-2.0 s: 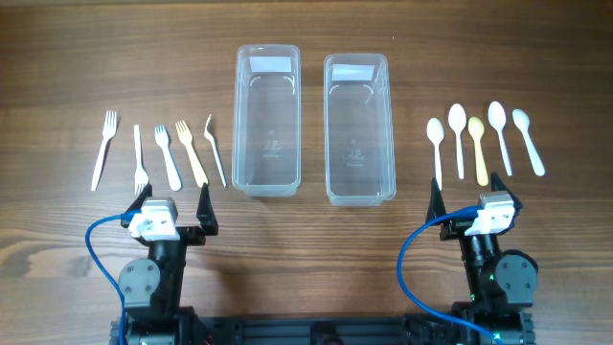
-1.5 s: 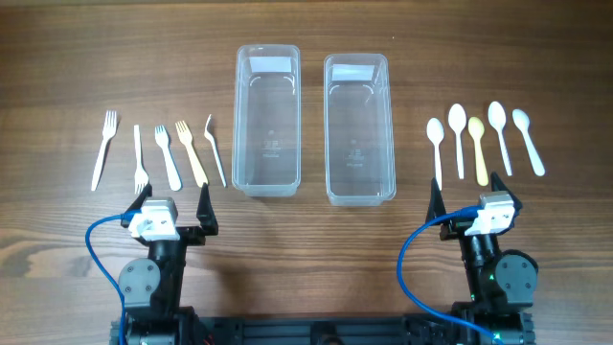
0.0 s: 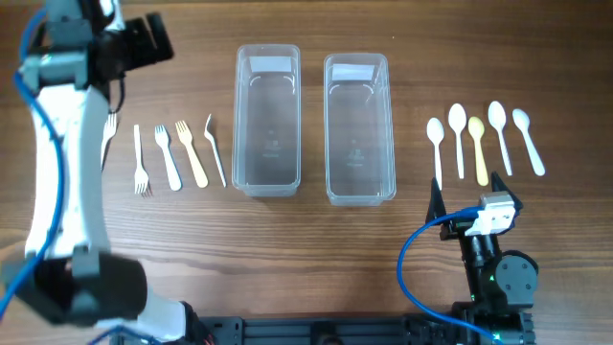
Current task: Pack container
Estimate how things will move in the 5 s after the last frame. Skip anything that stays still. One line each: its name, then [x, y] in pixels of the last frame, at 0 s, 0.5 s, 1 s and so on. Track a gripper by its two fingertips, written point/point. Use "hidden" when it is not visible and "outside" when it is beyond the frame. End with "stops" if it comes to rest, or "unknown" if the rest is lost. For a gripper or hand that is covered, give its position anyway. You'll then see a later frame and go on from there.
white plastic fork: [215, 149] [215, 149] [215, 149] [215, 149] [212, 150] [211, 135] [225, 56] [260, 96] [268, 107] [274, 117] [274, 117]
robot's left gripper: [112, 48]/[165, 35] [150, 87]/[194, 72] [191, 115]/[221, 109] [199, 131]/[217, 126] [205, 138]/[216, 134] [204, 115]/[205, 115] [222, 33]/[223, 33] [251, 84]/[273, 78] [172, 99]/[195, 87] [177, 146]/[203, 133] [187, 152]/[210, 144]

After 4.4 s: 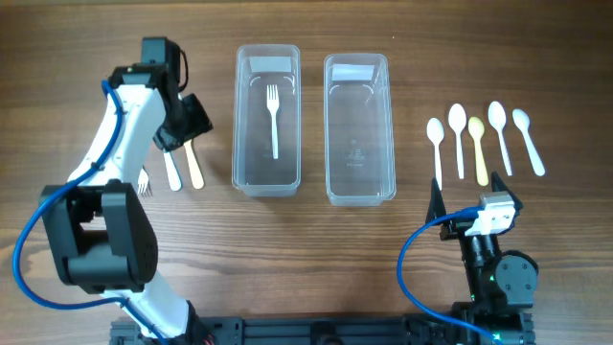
white plastic fork: [274, 117] [274, 117] [274, 117] [274, 117] [280, 112] [285, 107] stops
yellow plastic fork: [190, 153] [190, 153] [196, 127] [185, 52] [231, 97] [267, 133] stops
light blue plastic fork: [168, 157] [168, 157] [168, 157] [168, 157] [168, 157] [168, 157] [168, 157] [168, 157] [164, 141] [158, 114] [221, 79]
robot's left gripper: [179, 142]/[203, 130] [187, 150]/[208, 142] [200, 149]/[200, 149] [185, 48]/[186, 48] [268, 99]/[270, 98] [170, 67]/[208, 56] [162, 145]/[192, 136] [159, 159]/[184, 149] [164, 161]/[186, 152] [171, 146]/[172, 145] [210, 64]/[211, 63]

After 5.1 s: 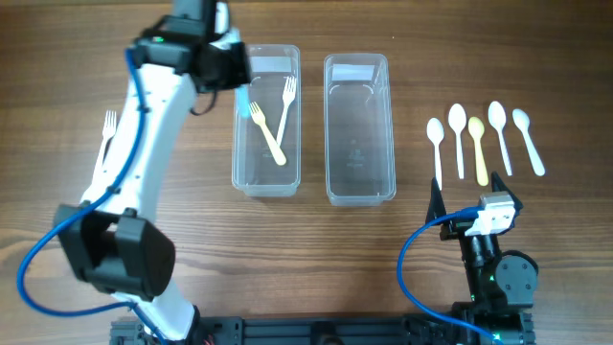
light blue plastic fork: [239, 71] [254, 119] [250, 131] stops
white plastic fork: hidden [140, 165] [140, 165] [140, 165] [140, 165] [172, 135] [212, 99] [261, 95] [263, 138] [261, 147] [261, 147]
robot's left gripper: [237, 72]/[238, 72] [240, 104]/[268, 101] [129, 109]/[162, 98] [118, 154]/[145, 145] [130, 163]/[155, 153] [145, 161]/[146, 160] [144, 78]/[144, 77] [270, 86]/[271, 86] [197, 83]/[232, 80] [56, 123]/[92, 113] [66, 152]/[106, 146]

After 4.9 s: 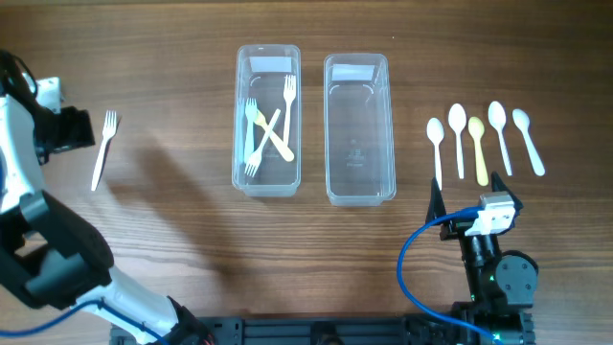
white plastic fork: [103, 148] [104, 148] [104, 148] [105, 148] [111, 148] [117, 147] [121, 146] [122, 146] [122, 146] [121, 149] [154, 113]
robot's left gripper: [51, 148]/[92, 140] [94, 160]/[130, 160] [97, 152]/[121, 153] [104, 153]/[115, 153] [106, 156]/[107, 156] [92, 159]/[121, 153] [96, 149]/[126, 138] [111, 142]/[139, 127] [113, 152]/[141, 136] [124, 148]/[125, 147] [106, 95]/[106, 95]

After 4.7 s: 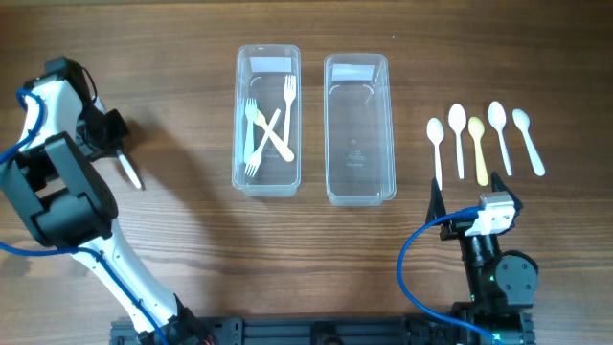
white plastic fork: [120, 153] [184, 77] [264, 103] [278, 109] [283, 111] stops
robot's left gripper: [121, 153]/[122, 153] [167, 60]/[168, 60] [255, 86]/[276, 85] [150, 18]/[204, 6] [57, 40]/[111, 16] stops
robot's right gripper: [436, 180]/[489, 173] [436, 180]/[489, 173] [436, 180]/[489, 173] [436, 180]/[489, 173] [436, 180]/[489, 173] [436, 180]/[489, 173] [478, 149]/[530, 158] [440, 48]/[491, 50] [426, 99]/[465, 101] [423, 142]/[449, 144] [429, 151]/[438, 151]

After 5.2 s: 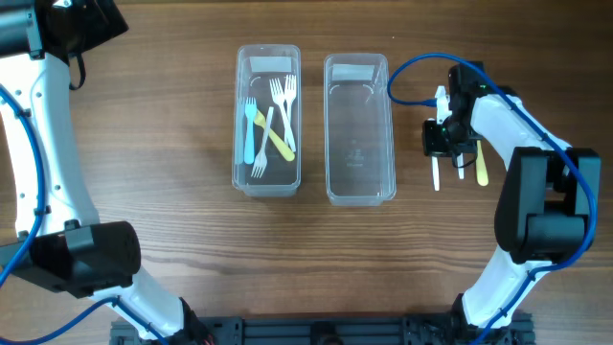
white plastic spoon: [434, 149] [386, 85] [356, 76] [341, 115] stops
white plastic spoon: [458, 136] [458, 136] [458, 136] [458, 136] [458, 136] [458, 136] [458, 136] [456, 130] [446, 115] [391, 67] [364, 70]
robot's right gripper: [433, 152]/[434, 152] [422, 26]/[423, 26] [346, 90]/[373, 84] [477, 69]/[511, 71] [460, 142]/[486, 143] [448, 144]/[469, 146] [451, 137]/[469, 137] [447, 139]/[466, 139] [457, 111]/[458, 111] [395, 56]/[396, 56] [364, 105]/[365, 105]

